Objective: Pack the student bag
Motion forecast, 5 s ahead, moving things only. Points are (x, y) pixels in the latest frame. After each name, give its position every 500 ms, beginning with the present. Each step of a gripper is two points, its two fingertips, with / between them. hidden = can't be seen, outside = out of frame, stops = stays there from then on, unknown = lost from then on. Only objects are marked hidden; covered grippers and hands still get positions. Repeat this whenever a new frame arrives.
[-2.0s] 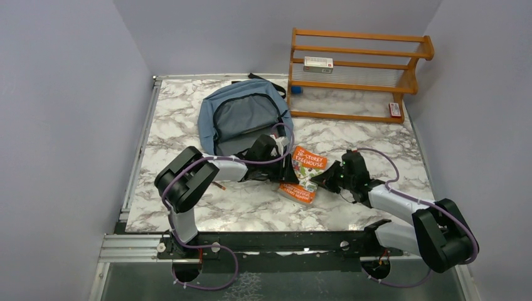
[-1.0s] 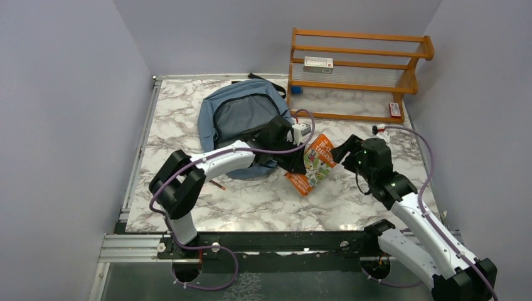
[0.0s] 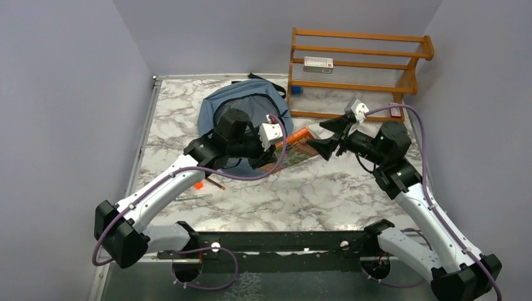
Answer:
orange paperback book: (288, 150) (293, 155) (291, 159) (292, 153) (300, 149) (318, 134) (319, 141) (318, 144) (318, 143) (313, 140) (305, 134)
blue backpack: (245, 128) (245, 128) (245, 128) (245, 128) (245, 128) (245, 128) (245, 128) (245, 128) (245, 128) (248, 129) (261, 133)
robot's left gripper: (275, 154)/(277, 159) (273, 157)/(274, 162) (272, 158)/(272, 164) (277, 151)/(277, 157) (277, 139)/(278, 155) (253, 115)/(263, 139) (246, 120)/(257, 140) (241, 113)/(250, 129) (243, 115)/(246, 121) (246, 107)/(246, 107) (268, 105)/(268, 105)
robot's right gripper: (308, 140)/(319, 124) (305, 152)/(311, 128) (303, 161)/(303, 143) (302, 160)/(303, 148) (306, 156)/(307, 150) (326, 136)/(331, 134) (322, 143)/(327, 142) (323, 145)/(328, 144) (322, 145)/(327, 144) (321, 141)/(325, 142) (313, 134)/(315, 137)

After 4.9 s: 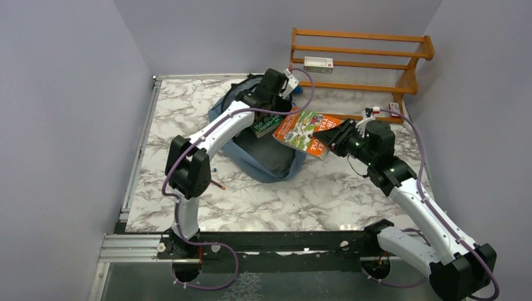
orange paperback book: (307, 133) (300, 136) (294, 133) (284, 130) (278, 128) (277, 128) (277, 127) (277, 127) hidden hidden hidden
blue backpack: (258, 131) (272, 138) (275, 140) stops
robot's left gripper: (262, 104)/(262, 104) (274, 110)/(274, 110) (277, 114)/(277, 114) (280, 116)/(280, 116) (282, 117)/(282, 117) (281, 116)/(281, 116) (281, 118)/(281, 118) (278, 120)/(280, 122) (247, 113)/(265, 118) (193, 127)/(216, 118) (185, 152)/(203, 139)
robot's right gripper: (315, 134)/(317, 137) (308, 136)/(311, 139) (296, 131)/(299, 134) (278, 129)/(281, 132) (272, 116)/(275, 120) (273, 118)/(281, 127) (282, 124)/(294, 134) (300, 143)/(313, 148) (310, 139)/(330, 142) (308, 140)/(329, 138) (303, 143)/(323, 141)

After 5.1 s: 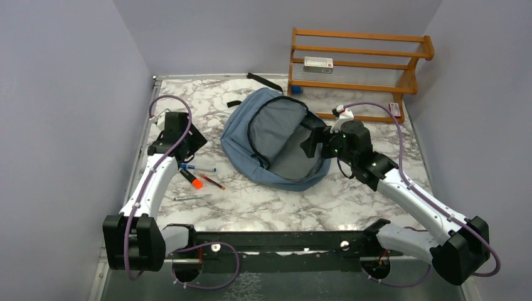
robot's left gripper: (186, 153)/(201, 141) (191, 157)/(204, 145) (231, 119)/(248, 114) (248, 125)/(263, 123) (266, 127)/(267, 127) (286, 129)/(286, 129) (302, 151)/(306, 155) (281, 138)/(289, 142) (248, 138)/(264, 138) (236, 147)/(253, 144) (237, 143)/(253, 140)
robot's right gripper: (302, 143)/(323, 141) (305, 144)/(326, 143) (306, 144)/(327, 145) (308, 145)/(329, 146) (314, 136)/(335, 139) (323, 127)/(344, 132) (329, 125)/(351, 131) (315, 131)/(337, 134) (297, 137)/(318, 136) (304, 162)/(322, 162) (305, 163)/(322, 162)

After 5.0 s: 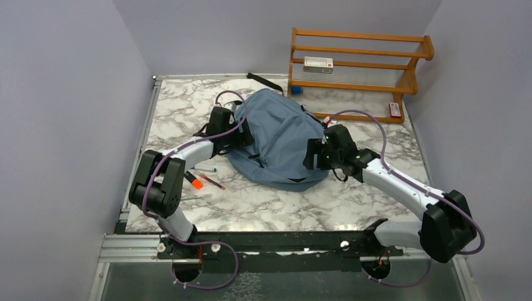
robot's left gripper: (237, 143)/(253, 140) (236, 139)/(253, 136) (245, 141)/(260, 140) (252, 142)/(267, 143) (263, 144)/(279, 148) (268, 145)/(268, 145) (276, 130)/(276, 130) stops
robot's right gripper: (304, 162)/(322, 161) (292, 145)/(309, 142) (292, 142)/(309, 141) (297, 143)/(315, 142) (301, 143)/(319, 142) (299, 150)/(316, 148) (289, 159)/(301, 154) (282, 158)/(291, 152) (263, 162)/(272, 152) (257, 161)/(267, 152) (258, 155)/(264, 150)

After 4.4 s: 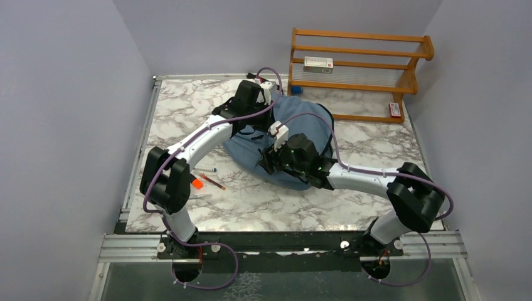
blue backpack: (279, 141) (279, 140) (279, 140) (281, 139) (287, 138) stops
robot's left gripper: (277, 127)/(277, 127) (276, 127)/(276, 127) (276, 128)/(276, 128) (262, 128)/(266, 128) (253, 130)/(265, 134) (271, 143)/(277, 159) (289, 157)/(290, 171) (294, 164)/(294, 164) (289, 166)/(289, 167) (287, 164)/(287, 165) (285, 162)/(285, 162)
robot's right gripper: (258, 161)/(268, 152) (257, 157)/(264, 150) (261, 151)/(261, 151) (267, 155)/(267, 155) (284, 157)/(284, 157) (297, 154)/(297, 154) (296, 158)/(296, 158) (298, 159)/(298, 159) (308, 154)/(308, 154) (314, 151)/(314, 151) (321, 150)/(321, 150)

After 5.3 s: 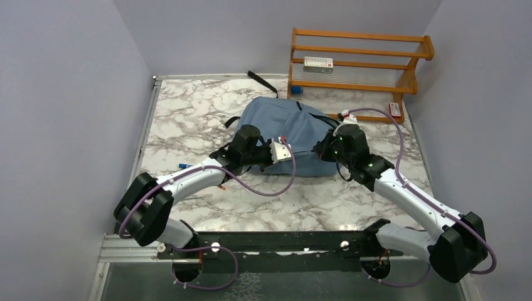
blue backpack: (288, 137) (284, 142) (281, 145) (280, 145) (278, 145) (278, 147) stops
robot's left gripper: (281, 158)/(281, 158) (264, 168)/(264, 169) (267, 167)/(269, 180) (285, 170)/(287, 182) (291, 186)/(292, 194) (292, 200)/(292, 200) (290, 202)/(290, 202) (288, 203)/(288, 203) stops
robot's right gripper: (319, 146)/(319, 146) (323, 128)/(323, 128) (311, 156)/(312, 157) (312, 178)/(314, 179) (312, 178)/(313, 179) (307, 173)/(310, 175) (302, 178)/(307, 180) (299, 192)/(304, 193) (293, 197)/(298, 199) (289, 199)/(291, 199) (290, 194)/(290, 194)

